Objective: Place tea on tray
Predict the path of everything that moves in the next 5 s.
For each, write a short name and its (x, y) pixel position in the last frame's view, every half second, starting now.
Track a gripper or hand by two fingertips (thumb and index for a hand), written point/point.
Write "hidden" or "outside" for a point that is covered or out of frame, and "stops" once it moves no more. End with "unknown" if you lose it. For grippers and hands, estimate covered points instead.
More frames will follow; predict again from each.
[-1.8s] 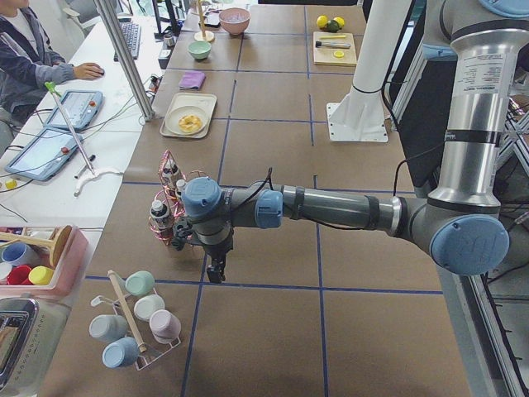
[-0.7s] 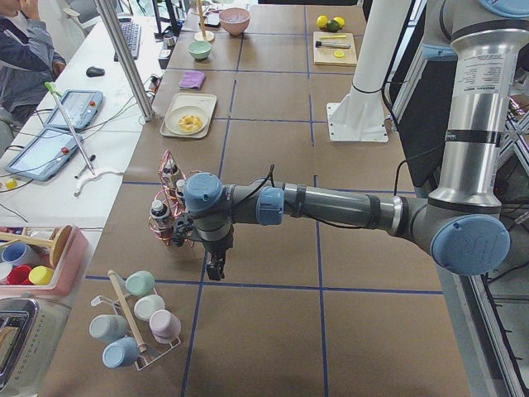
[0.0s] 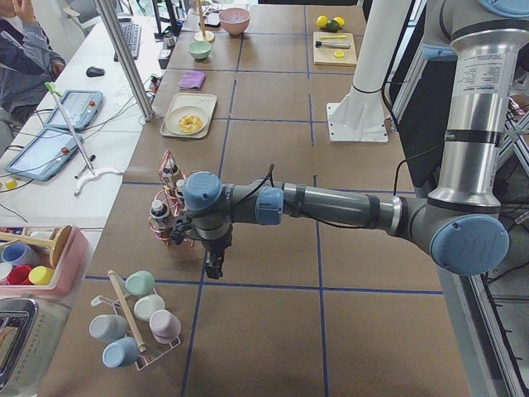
robot's left gripper: (220, 276)/(228, 248) (197, 257)/(209, 230) (185, 236)/(198, 211) (185, 214)/(197, 191) (185, 193)/(194, 172) (173, 192)/(180, 171) (178, 190)/(183, 169) (181, 193)/(186, 173) stops

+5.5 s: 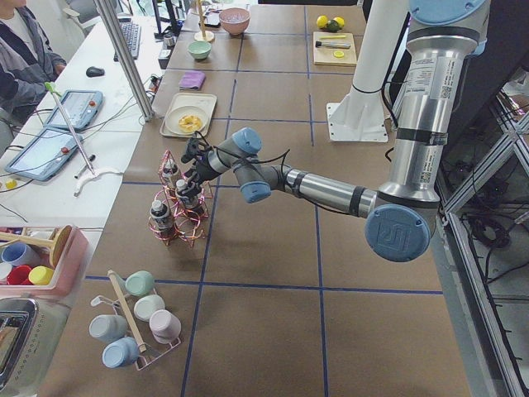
tea bottle with white cap: (188, 199) (188, 199) (188, 199) (188, 199) (188, 199) (187, 196) (186, 193) (186, 192) (186, 191) (186, 188) (187, 177)
human hand on the right: (57, 68)/(62, 65) (70, 68)/(77, 67) (84, 67)/(92, 69) (95, 67)/(104, 70) stops
robot's left gripper: (180, 195)/(185, 177) (178, 194)/(183, 180) (176, 193)/(180, 179) (175, 193)/(179, 180) (175, 190)/(177, 182) (171, 185)/(173, 178) (170, 182)/(172, 175) (170, 180)/(172, 173) (169, 180)/(171, 172) (166, 177)/(169, 169) (167, 168)/(169, 159)

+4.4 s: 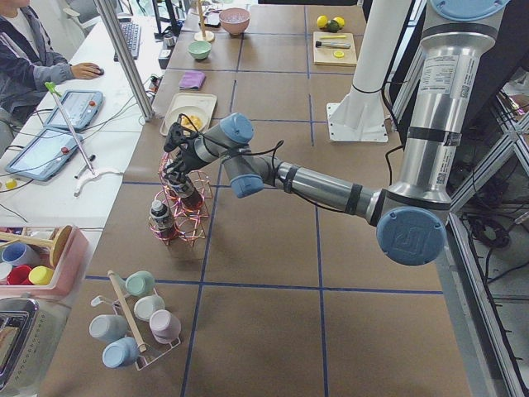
tea bottle with white cap: (186, 190) (185, 181) (198, 161) (212, 141) (224, 123) (234, 108) (242, 99) (244, 101) (247, 102) stops
human hand on the right: (95, 68)/(103, 70) (95, 68)/(103, 70) (80, 68)/(87, 68) (64, 68)/(69, 66) (57, 68)/(62, 66) (57, 69)/(63, 67) (53, 71)/(59, 70) (41, 74)/(47, 75) (30, 77)/(36, 80) (21, 79)/(27, 84) outside
robot's left gripper: (166, 179)/(169, 170) (166, 171)/(169, 163) (173, 150)/(177, 141) (195, 124)/(199, 116) (220, 97)/(222, 92) (232, 84)/(233, 79) (239, 84)/(239, 79) (241, 88)/(242, 84) (242, 89)/(242, 84) (245, 83)/(246, 70) (246, 103)/(249, 90)

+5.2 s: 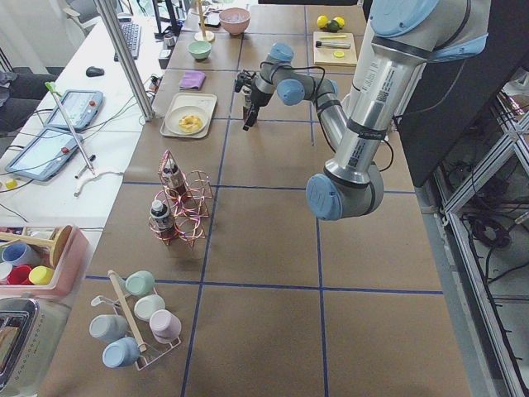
human hand on the right: outside outside outside (8, 89)/(14, 94) (7, 86)/(13, 91) (6, 81)/(11, 86) (4, 76)/(9, 81) stops
robot's left gripper: (244, 127)/(248, 114) (235, 182)/(243, 167) (219, 262)/(230, 237) (230, 295)/(237, 264) stops
robot's right gripper: (262, 6)/outside (261, 5)/outside (258, 8)/(257, 1) (250, 15)/(249, 10) (250, 30)/(250, 25) (253, 51)/(254, 44) (247, 71)/(247, 60) (243, 79)/(243, 68) (242, 87)/(242, 76) (243, 90)/(244, 80) (244, 91)/(244, 82)

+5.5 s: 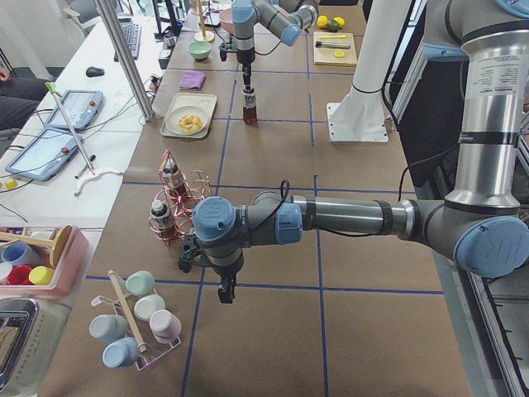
tea bottle with white cap: (250, 103) (240, 96) (229, 88) (211, 84) (200, 81) (201, 84) stops
human hand on the right: (3, 73)/(9, 77) (3, 73)/(9, 78) (3, 74)/(9, 78) (4, 69)/(11, 73) (5, 66)/(12, 70) (4, 67)/(10, 70) (3, 67)/(9, 70) (3, 67)/(8, 69) (2, 67)/(7, 69) (2, 76)/(8, 78) (3, 84)/(9, 86)
robot's right gripper: (245, 91)/(245, 84) (244, 87)/(244, 83) (225, 72)/(226, 68) (197, 64)/(198, 60) (193, 65)/(194, 61) (194, 68)/(195, 64) (196, 72)/(197, 68) (192, 70)/(195, 59) (194, 47)/(196, 37) (224, 18)/(221, 10) outside

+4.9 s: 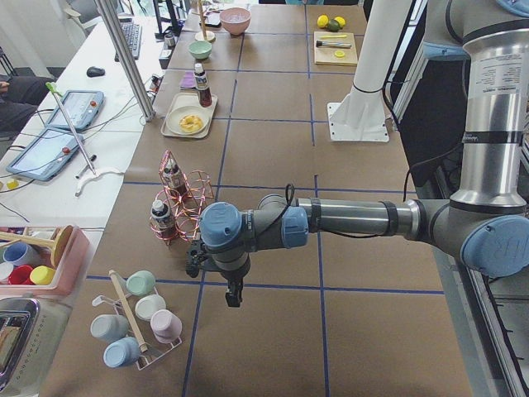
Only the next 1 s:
human hand on the right: (2, 84)/(8, 85) (8, 86)/(15, 89) (14, 89)/(21, 93)
robot's left gripper: (238, 300)/(242, 269) (246, 306)/(249, 274) (247, 307)/(251, 275)
robot's right gripper: (254, 1)/outside outside outside

